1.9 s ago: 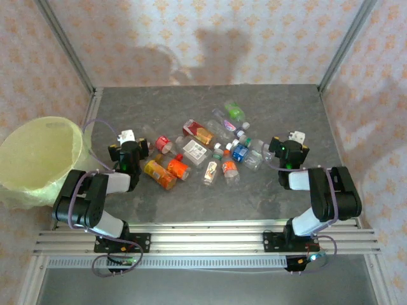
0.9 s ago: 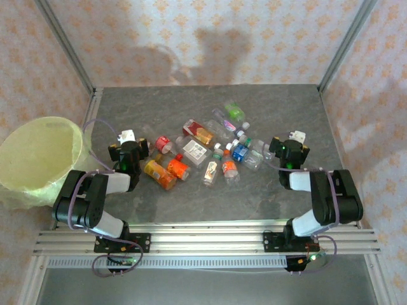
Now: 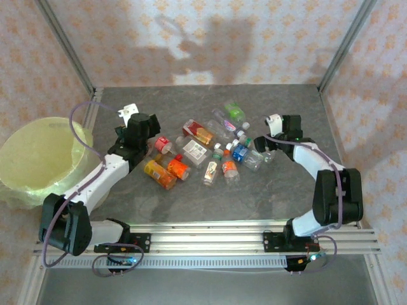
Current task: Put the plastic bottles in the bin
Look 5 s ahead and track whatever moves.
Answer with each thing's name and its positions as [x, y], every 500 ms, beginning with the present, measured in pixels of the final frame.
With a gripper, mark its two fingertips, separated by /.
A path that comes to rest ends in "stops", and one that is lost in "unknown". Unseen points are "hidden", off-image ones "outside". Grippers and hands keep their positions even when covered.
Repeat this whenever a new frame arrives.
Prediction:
clear bottle with green neck band: [257, 147] [257, 147] [258, 145] [259, 139] [252, 116] [237, 114] [229, 115] [222, 115] [162, 102] [88, 124] hidden
robot's left gripper: [125, 126]/[149, 118] [133, 133]/[153, 121] [153, 130]/[174, 120] [170, 122]/[190, 114] [212, 118]/[228, 112] [227, 120]/[245, 116] [233, 123]/[244, 120] [223, 123]/[236, 121] [156, 106]/[173, 103] [35, 132]/[54, 118] [44, 156]/[57, 142]
robot's right gripper: [258, 141]/[278, 134] [258, 151]/[275, 142] [262, 154]/[277, 145] [268, 149]/[277, 142] [252, 131]/[263, 127] [237, 131]/[247, 128] [233, 132]/[243, 128] [227, 140]/[244, 131] [246, 127]/[270, 120] [249, 126]/[273, 122] [249, 127]/[273, 123]

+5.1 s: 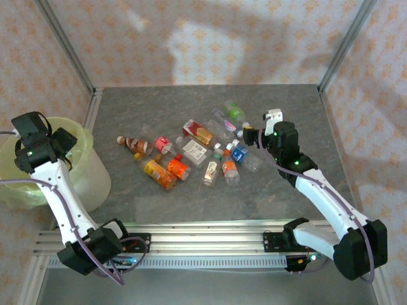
blue-label water bottle: [245, 158] [245, 158] [245, 158] [245, 158] [245, 158] [245, 158] [244, 158] [244, 158] [245, 159] [247, 154] [232, 128]
bin with yellow-green liner: [52, 165] [62, 162] [67, 161] stops
robot's left gripper: [53, 153]/[65, 140] [77, 149]/[88, 136] [88, 157]/[100, 143] [84, 157]/[98, 141] [67, 154]/[86, 134] [88, 130]/[107, 111] [138, 111]/[161, 99] [150, 106]/[173, 95] [151, 105]/[174, 94] [155, 104]/[177, 94] [194, 120]/[214, 115]
robot's right gripper: [249, 127]/[272, 123] [248, 129]/[272, 125] [247, 129]/[271, 126] [246, 127]/[270, 125] [247, 128]/[269, 130] [238, 146]/[259, 146] [239, 159]/[258, 157] [241, 162]/[259, 160] [246, 166]/[262, 162] [248, 162]/[263, 159] [234, 139]/[246, 138]

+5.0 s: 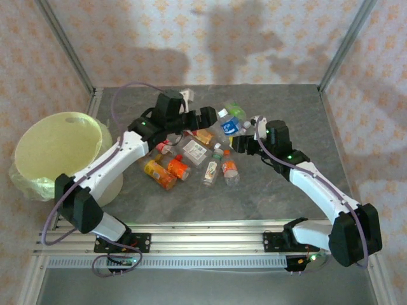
blue-label water bottle: [232, 128] [226, 126] [221, 123] [214, 122] [204, 121] [180, 117] [155, 112] hidden hidden hidden hidden
robot's left gripper: [195, 120]/[214, 115] [216, 122]/[231, 118] [217, 123]/[232, 119] [215, 123]/[226, 120] [205, 122]/[217, 118] [181, 115]/[196, 112] [129, 103]/[148, 100] [60, 116]/[80, 108] [47, 153]/[64, 142] [62, 164]/[78, 153] [67, 165]/[85, 153]
robot's right gripper: [233, 139]/[246, 137] [226, 133]/[236, 131] [220, 134]/[229, 132] [217, 140]/[228, 135] [217, 142]/[232, 135] [232, 125]/[252, 126] [244, 118]/[265, 124] [246, 118]/[267, 125] [248, 118]/[269, 125] [251, 119]/[272, 127] [251, 120]/[272, 129]

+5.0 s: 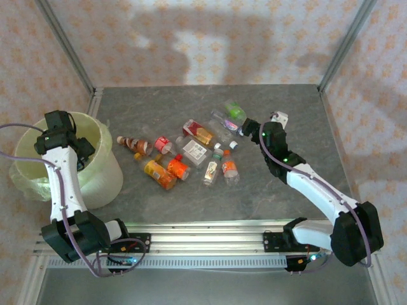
clear bottle with orange cap and label: [230, 168] [230, 168] [230, 168] [230, 168] [230, 164] [226, 148] [214, 127] [209, 117] [208, 115] [200, 114] [148, 111]
robot's left gripper: [67, 165]/[85, 153] [62, 165]/[85, 148] [61, 148]/[80, 126] [113, 121]/[127, 105] [137, 116]/[154, 103] [160, 115]/[178, 105] [195, 122]/[215, 116] [202, 118]/[218, 113] [211, 115]/[219, 112] [199, 114]/[209, 111] [143, 107]/[156, 103]
robot's right gripper: [251, 120]/[272, 129] [243, 127]/[264, 132] [232, 155]/[249, 158] [224, 175]/[239, 173] [226, 179]/[237, 176] [227, 156]/[237, 153] [214, 140]/[224, 135] [206, 135]/[215, 128] [205, 132]/[213, 125] [201, 140]/[218, 127] [208, 135]/[228, 124]

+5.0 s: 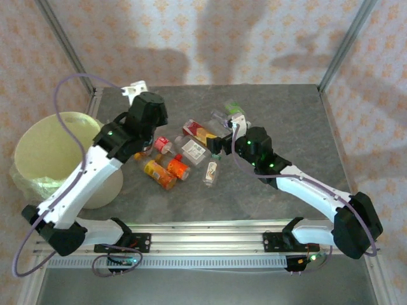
clear bottle with orange cap and label: [148, 111] [66, 123] [45, 137] [32, 155] [35, 155] [38, 156] hidden hidden hidden [73, 180] [73, 180]
robot's left gripper: [144, 107]/[157, 103] [58, 120]/[73, 110] [30, 152]/[43, 141] [23, 172]/[35, 162] [31, 174]/[43, 162] [33, 175]/[52, 156] [58, 152]/[75, 128] [105, 132]/[122, 117] [152, 125]/[175, 117] [150, 122]/[173, 112] [146, 122]/[170, 112]
robot's right gripper: [208, 135]/[228, 124] [208, 133]/[228, 124] [208, 132]/[228, 123] [207, 132]/[227, 123] [206, 135]/[226, 126] [208, 134]/[228, 126] [222, 137]/[244, 136] [232, 149]/[253, 151] [204, 171]/[224, 163] [202, 176]/[222, 168] [210, 175]/[229, 169]

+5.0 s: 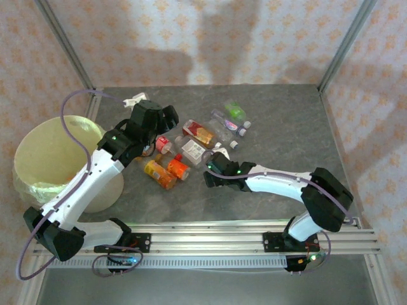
small bottle with white floral label: [214, 168] [216, 166] [226, 161] [213, 139] [204, 119] [202, 116] [197, 115] [180, 109] [125, 99] [65, 119] [48, 135]
robot's left gripper: [146, 122]/[170, 112] [149, 124]/[173, 114] [157, 121]/[180, 113] [177, 119]/[199, 115] [189, 120]/[209, 118] [201, 122]/[211, 122] [198, 121]/[208, 121] [176, 114]/[188, 113] [124, 105]/[138, 101] [56, 125]/[68, 115] [58, 151]/[64, 139]
robot's right gripper: [210, 175]/[229, 169] [214, 180]/[229, 175] [223, 178]/[235, 175] [212, 156]/[224, 151] [202, 139]/[213, 133] [198, 135]/[210, 128] [194, 137]/[210, 127] [190, 140]/[211, 127] [198, 133]/[221, 123] [200, 132]/[223, 124] [200, 134]/[223, 126]

